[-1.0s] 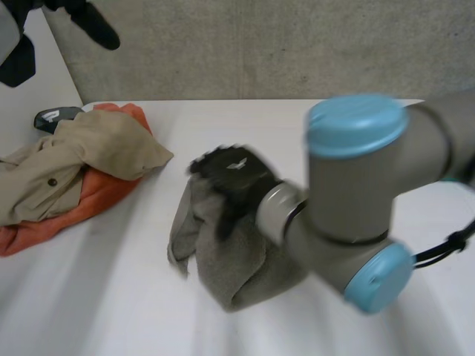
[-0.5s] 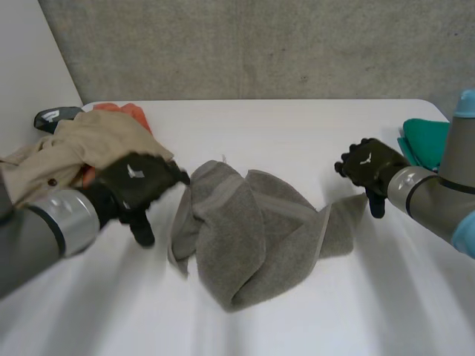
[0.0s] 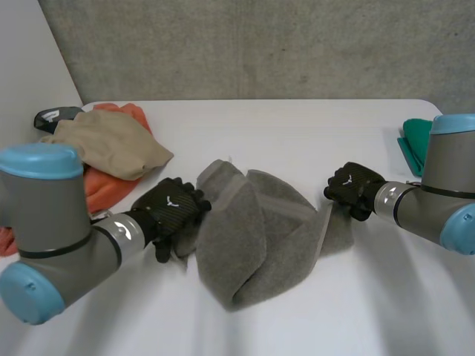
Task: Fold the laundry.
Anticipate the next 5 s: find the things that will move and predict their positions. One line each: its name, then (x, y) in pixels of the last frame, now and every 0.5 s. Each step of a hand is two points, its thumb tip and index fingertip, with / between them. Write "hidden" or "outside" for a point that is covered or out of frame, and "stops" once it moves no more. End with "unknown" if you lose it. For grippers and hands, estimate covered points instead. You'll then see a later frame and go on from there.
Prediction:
gray towel: (254, 231) (245, 98) (241, 81) (244, 167) (244, 169) (250, 167) (256, 165) (267, 128) (281, 68) (273, 128) (269, 164)
left black-gloved robot hand: (163, 259)/(199, 220) outside outside (136, 203)/(148, 183) (122, 213)/(142, 192) (129, 202)/(147, 183) (137, 191)/(152, 174) outside outside outside (145, 191)/(155, 172)
right black-gloved robot hand: (358, 217)/(336, 202) outside outside (362, 204)/(347, 186) (372, 204)/(358, 185) (381, 197)/(367, 179) (391, 191)/(376, 173) outside outside outside (390, 206)/(378, 188)

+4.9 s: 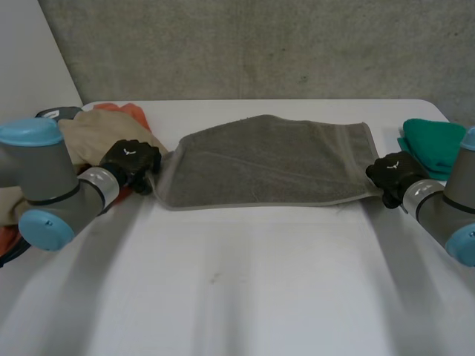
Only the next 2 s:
gray towel: (269, 164) (274, 176) (295, 225) (292, 218) (289, 211)
left black-gloved robot hand: (147, 191)/(156, 171) (134, 203)/(146, 187) (108, 263)/(127, 242) (108, 267)/(126, 245) (109, 271)/(125, 248)
right black-gloved robot hand: (390, 205)/(378, 188) (406, 218)/(390, 199) (465, 260)/(438, 241) (468, 248)/(446, 231) (472, 237)/(453, 222)

